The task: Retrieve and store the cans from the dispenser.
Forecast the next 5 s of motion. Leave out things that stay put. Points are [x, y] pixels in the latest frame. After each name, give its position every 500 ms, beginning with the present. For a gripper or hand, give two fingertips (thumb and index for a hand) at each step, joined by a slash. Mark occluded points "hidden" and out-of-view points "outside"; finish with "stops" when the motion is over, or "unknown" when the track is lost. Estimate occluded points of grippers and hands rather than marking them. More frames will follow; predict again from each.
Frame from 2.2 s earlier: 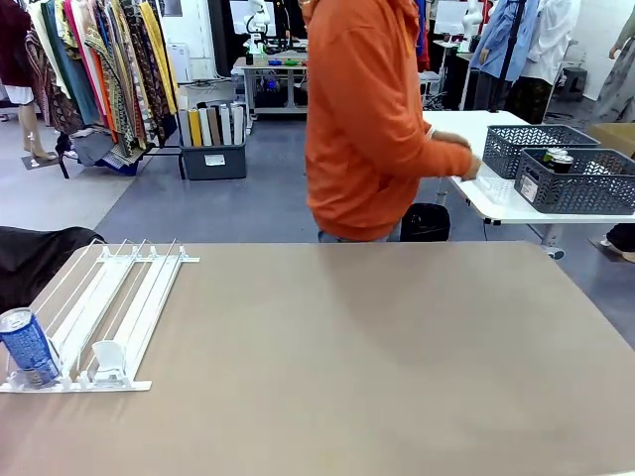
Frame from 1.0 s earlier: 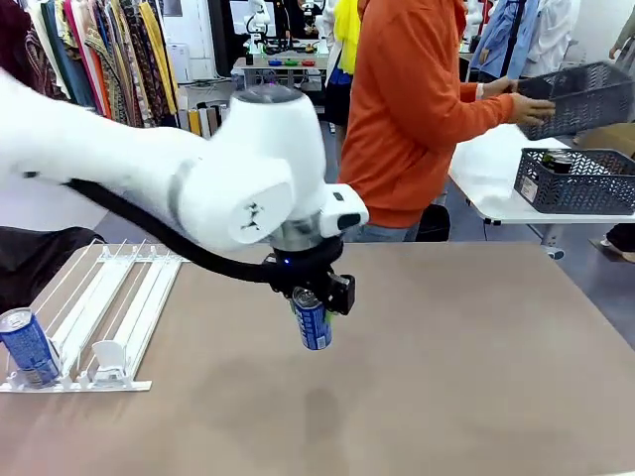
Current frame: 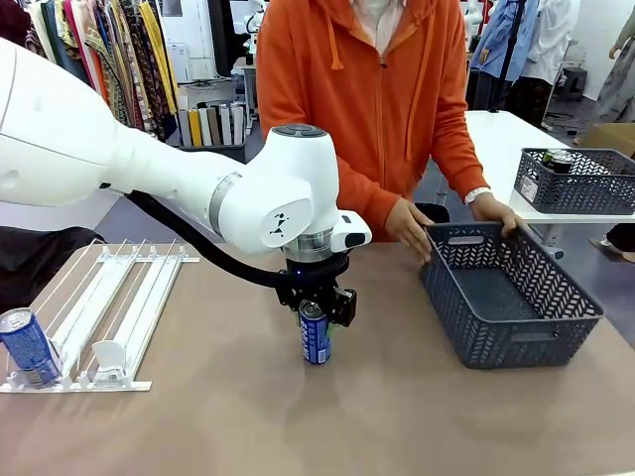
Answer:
blue drink can: [316, 330] [316, 329] [316, 329] [316, 329] [316, 329] [316, 329] [332, 325] [408, 301] [485, 278] [500, 274] [500, 274]
dark grey plastic basket: [509, 296] [519, 308] stops
hand (as seen in the image) on the left: [434, 223]/[432, 251] [423, 228]/[422, 252] [384, 232]/[382, 250] [340, 240]/[335, 253] [319, 242]/[312, 251] [342, 244]/[327, 255] [358, 298]/[318, 324] [435, 283]/[407, 305] [511, 268]/[497, 286] [419, 216]/[413, 228] [320, 230]/[315, 238]
hand (as seen in the image) on the right: [505, 235]/[526, 231] [518, 230]/[541, 239] [493, 225]/[511, 239] [452, 234]/[463, 245] [426, 239]/[434, 249] [418, 239]/[426, 249] [404, 240]/[412, 249] [407, 239]/[415, 247] [411, 238]/[419, 246] [420, 238]/[428, 248] [423, 239]/[431, 249]
robot's left gripper: [331, 334]/[305, 323] [338, 326]/[297, 310] [315, 253]/[266, 251] [136, 178]/[112, 215] [10, 197]/[17, 252] [14, 195]/[20, 249] [13, 195]/[19, 249] [19, 213]/[8, 259] outside outside [18, 292]/outside

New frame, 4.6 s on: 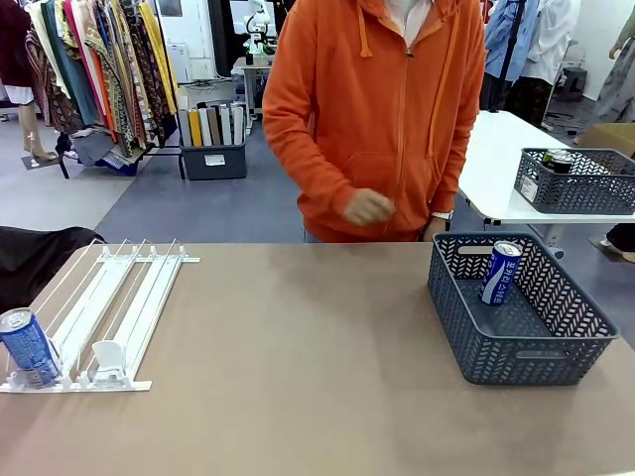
blue drink can: [30, 347] [30, 347] [30, 347] [30, 347] [30, 347] [28, 346] [23, 338] hidden hidden [4, 251] [121, 268]
hand (as seen in the image) on the left: [392, 204]/[387, 215] [303, 237]/[297, 244] [312, 242]/[305, 252] [300, 245]/[293, 255] [288, 248]/[281, 258] [277, 249]/[269, 259] [279, 249]/[271, 259] [280, 249]/[272, 259] [281, 249]/[273, 259] [282, 249]/[274, 259] outside
hand (as seen in the image) on the right: [423, 238]/[431, 248] [423, 239]/[431, 249] [432, 237]/[440, 247] [422, 239]/[431, 249] [413, 241]/[421, 251] [383, 241]/[391, 252] [385, 240]/[394, 251] stops
robot's left gripper: outside [28, 297]/outside [51, 323]/outside [57, 327]/outside [52, 330]/outside [43, 335]/[7, 339] [38, 327]/[0, 330] outside outside outside [276, 247]/[247, 239]

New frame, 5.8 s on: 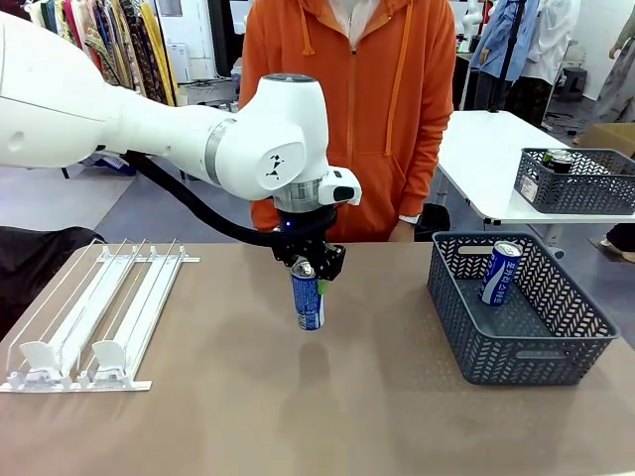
blue drink can: [308, 295] [304, 307] [303, 313] [303, 314] [303, 314] [303, 314] [342, 295] [424, 275] [466, 268] stops
hand (as seen in the image) on the left: outside outside outside outside [291, 241]/[281, 251] [279, 248]/[260, 263] [335, 255]/[319, 278] [439, 252]/[429, 272] [475, 242]/[469, 260] [381, 238]/[374, 251] [327, 240]/[319, 249]
hand (as seen in the image) on the right: [390, 239]/[399, 250] [391, 239]/[400, 250] [396, 239]/[405, 250] [402, 239]/[411, 250] [410, 239]/[418, 250] [420, 239]/[428, 249] [420, 238]/[428, 248] outside outside [432, 237]/[440, 248] [433, 236]/[442, 246]
robot's left gripper: [322, 291]/[298, 281] [318, 300]/[295, 290] [315, 306]/[292, 296] [322, 297]/[284, 280] [299, 242]/[254, 238] [121, 204]/[89, 229] [9, 205]/[6, 254] [17, 203]/[16, 253] stops

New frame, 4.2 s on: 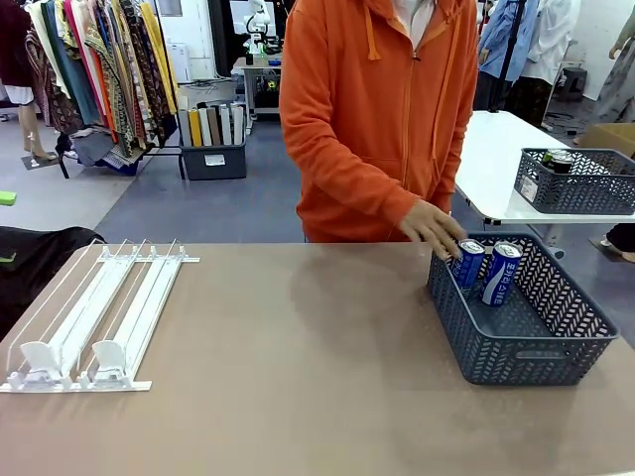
blue drink can: [500, 274] [500, 274] [500, 274] [500, 274] [499, 267] [500, 215] [499, 140] [486, 109] hidden [512, 150] [512, 150]
blue drink can: [465, 269] [465, 269] [465, 269] [465, 269] [464, 264] [477, 217] [493, 148] [490, 114] hidden [514, 156] [514, 156]
dark grey plastic basket: [520, 308] [520, 308] [520, 308] [520, 308] [523, 301] [531, 239] [537, 152] [527, 118] [533, 152] [541, 153] [541, 153]
hand (as seen in the image) on the left: [466, 237]/[459, 257] [323, 239]/[316, 248] [329, 240]/[321, 249] [411, 225]/[408, 239] [434, 235]/[436, 266] [472, 201]/[476, 229] [513, 142]/[516, 156] [526, 115]/[524, 127] [523, 146]/[518, 161] [462, 173]/[456, 185] [316, 248]/[308, 258]
hand (as seen in the image) on the right: outside [432, 237]/[440, 248] [435, 235]/[443, 245] [481, 225]/[494, 231] [503, 231]/[523, 234] [501, 186]/[518, 187] [484, 117]/[492, 118] [469, 91]/[476, 92] outside [475, 142]/[476, 153] [406, 235]/[413, 241]

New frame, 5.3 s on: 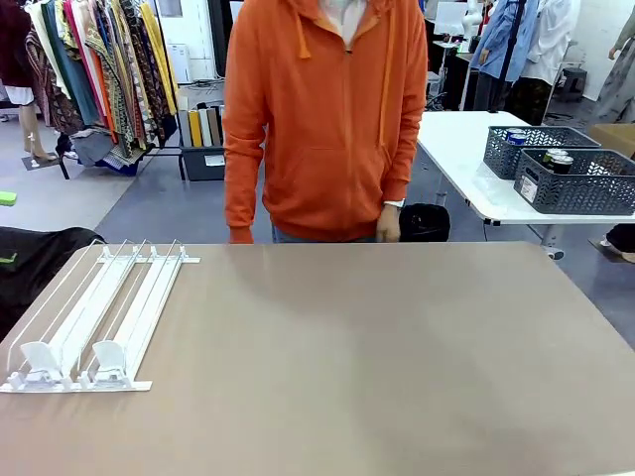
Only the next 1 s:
hand (as seen in the image) on the left: [252, 249]/[244, 259] [268, 250]/[261, 260] [258, 250]/[251, 260]

